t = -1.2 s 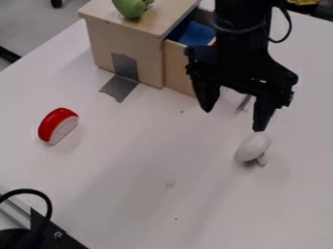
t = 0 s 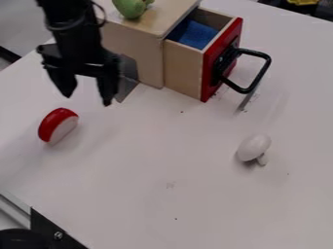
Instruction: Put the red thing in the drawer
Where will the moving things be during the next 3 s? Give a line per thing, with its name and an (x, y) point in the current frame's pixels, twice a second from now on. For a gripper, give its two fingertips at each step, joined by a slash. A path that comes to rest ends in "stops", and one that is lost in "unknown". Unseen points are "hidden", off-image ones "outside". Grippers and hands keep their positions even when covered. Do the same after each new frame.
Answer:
red and white toy slice: (58, 126) (58, 126) (56, 126) (74, 103) (105, 66) (139, 40) (176, 21)
black robot gripper: (68, 97)/(107, 105) (47, 109)/(78, 116) (43, 121)/(68, 128) (60, 103)/(85, 110) (91, 66)/(119, 73) (126, 40)/(154, 46) (163, 22)/(190, 28)

